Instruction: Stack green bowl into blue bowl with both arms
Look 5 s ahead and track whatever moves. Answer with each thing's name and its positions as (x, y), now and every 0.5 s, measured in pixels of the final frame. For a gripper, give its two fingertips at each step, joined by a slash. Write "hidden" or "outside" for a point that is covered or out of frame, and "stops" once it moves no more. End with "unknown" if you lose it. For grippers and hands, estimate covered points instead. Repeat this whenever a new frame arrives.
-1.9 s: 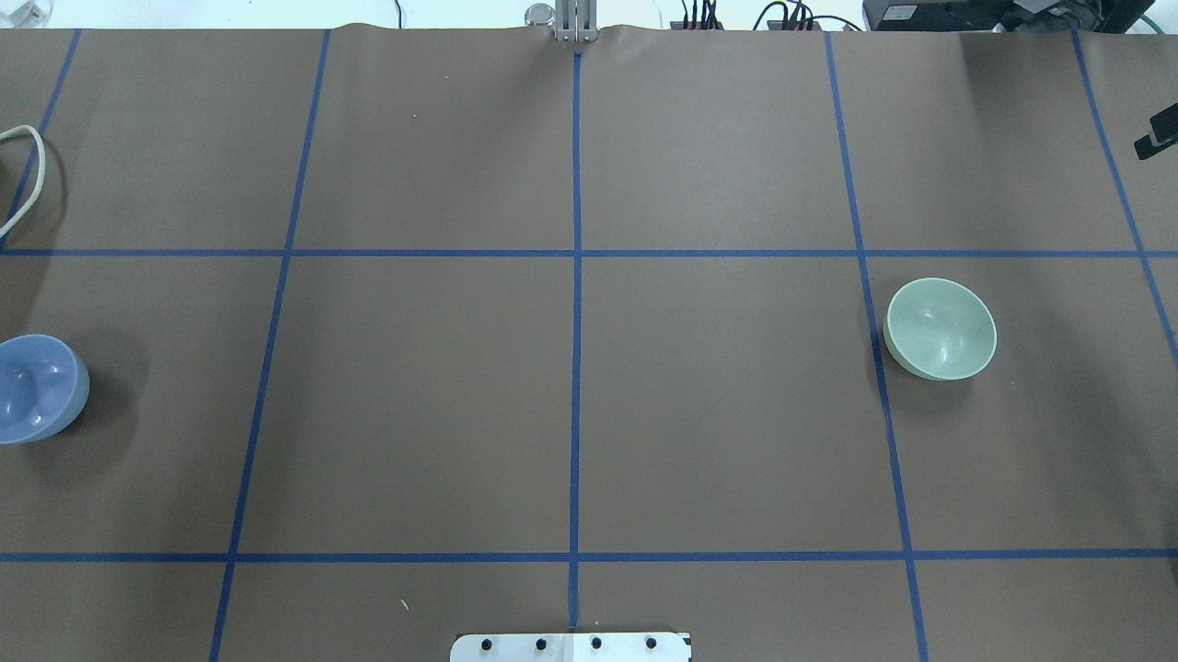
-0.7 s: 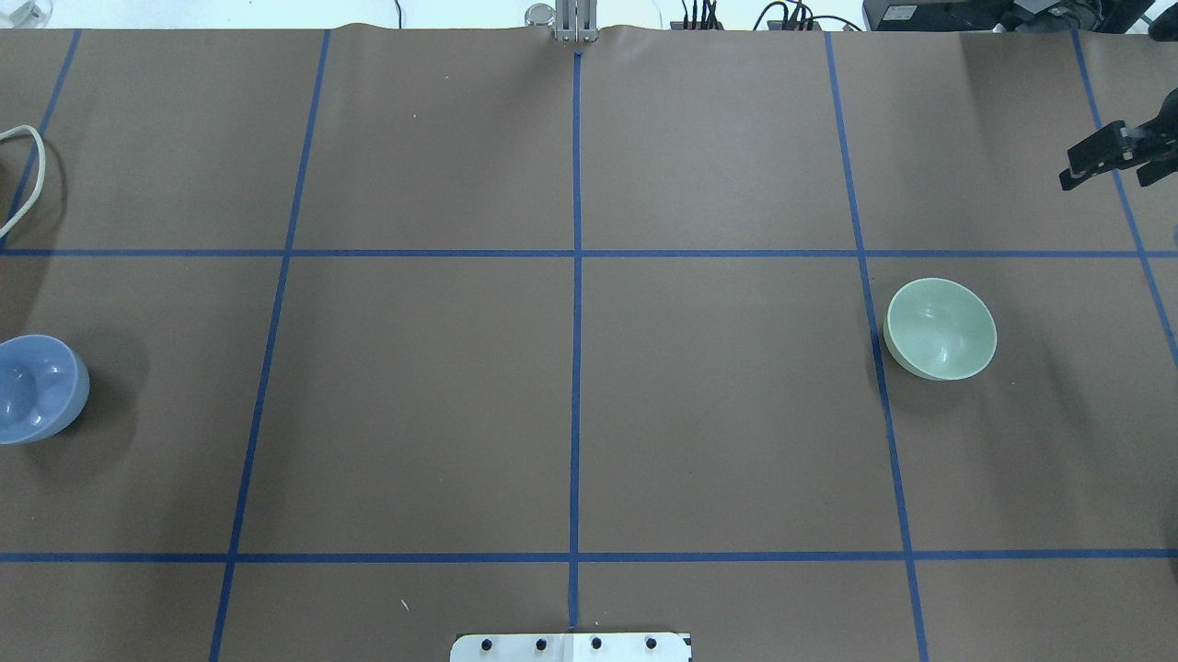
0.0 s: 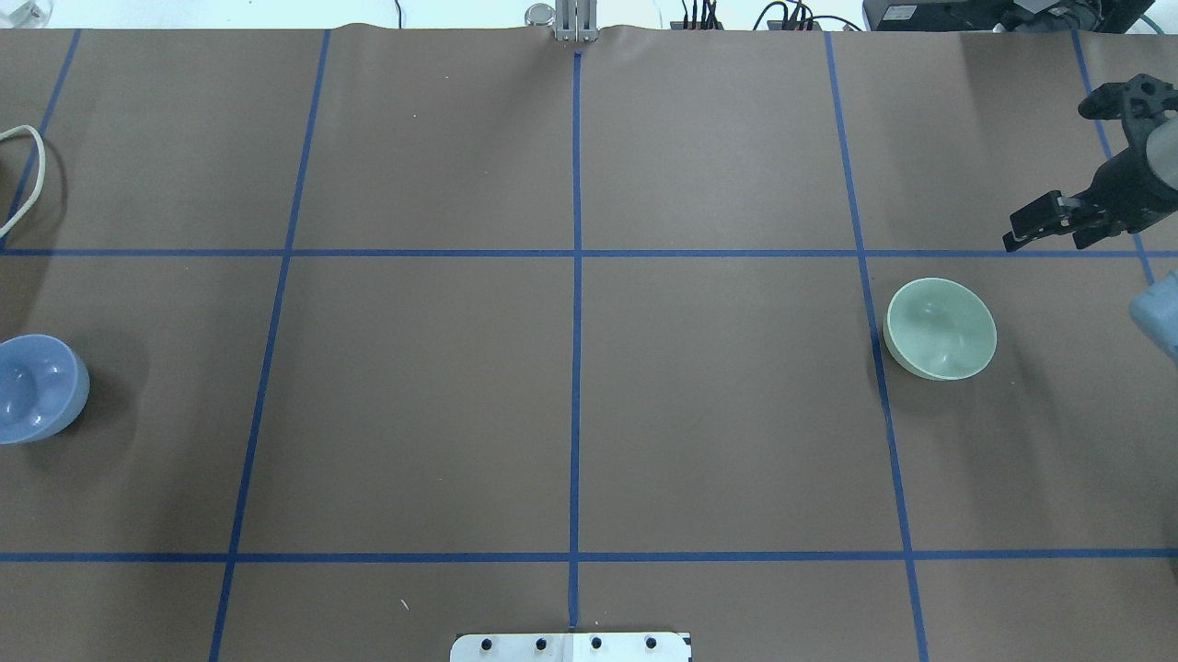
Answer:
blue bowl: (31, 388) (31, 388) (31, 388) (31, 388) (31, 388) (31, 388) (31, 388) (31, 388) (31, 388) (33, 380) (56, 374)
robot's left gripper: outside outside outside outside/(11, 326) outside/(25, 335) outside/(10, 361) outside/(11, 377) outside/(12, 381) outside/(7, 381) outside (17, 376)/(20, 376)
robot's right gripper: (1008, 246)/(1073, 242) (965, 283)/(1027, 282) (963, 298)/(1025, 296) (968, 320)/(1030, 317) (970, 338)/(1032, 332) (973, 346)/(1035, 339) (971, 348)/(1033, 342) (971, 348)/(1016, 344) (983, 348)/(994, 347) (983, 347)/(991, 346) (965, 330)/(969, 330)

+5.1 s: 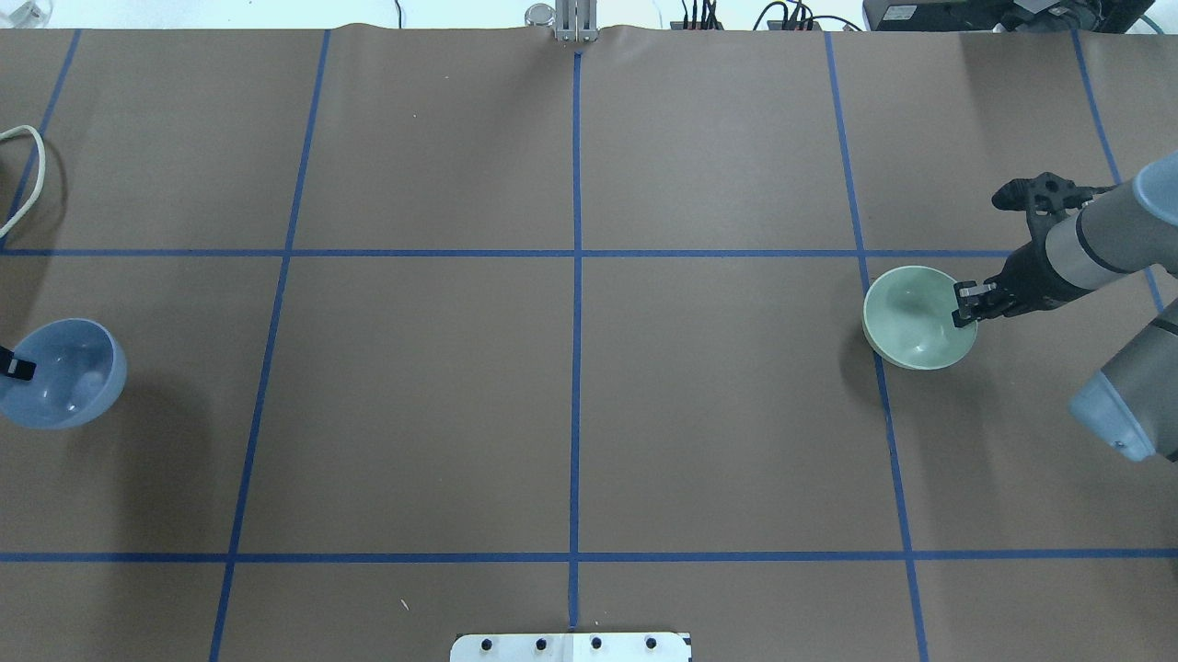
green bowl: (920, 318) (869, 270) (790, 224) (735, 198) (710, 191) (697, 188) (684, 193) (639, 229) (577, 298) (571, 335) (580, 342)
blue bowl: (63, 373) (171, 300) (366, 284) (501, 310) (555, 331) (580, 342) (581, 345) (582, 346) (582, 346) (582, 346) hidden
robot's left gripper: (28, 373)/(31, 373) (123, 295)/(126, 295) (328, 286)/(332, 285) (476, 321)/(479, 321) (520, 344)/(524, 344) (530, 352)/(534, 351) (521, 348)/(547, 344) (406, 289)/(472, 275) (141, 205)/(204, 199) outside outside
robot's right gripper: (958, 322)/(961, 322) (910, 281)/(914, 281) (825, 233)/(829, 235) (769, 220)/(773, 222) (746, 214)/(750, 215) (744, 213)/(748, 214) (739, 213)/(743, 215) (688, 252)/(691, 254) (622, 322)/(626, 323) (623, 355)/(627, 356) (628, 359)/(631, 360)

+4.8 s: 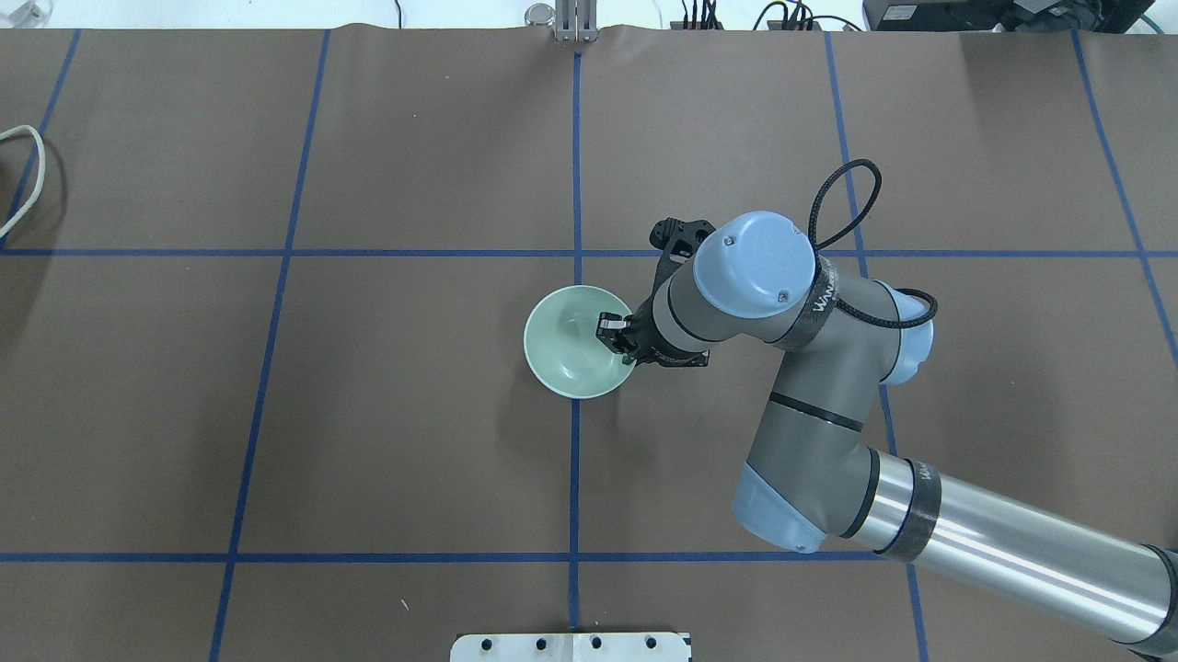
robot's right gripper: (629, 359)/(632, 360) (628, 358)/(632, 359) (632, 352)/(636, 353) (632, 350)/(636, 351) (628, 347)/(632, 348) (626, 347)/(630, 347) (609, 341)/(643, 350) (614, 293)/(680, 313) (733, 189)/(799, 207) (907, 124)/(972, 129) (1054, 97)/(1117, 96)

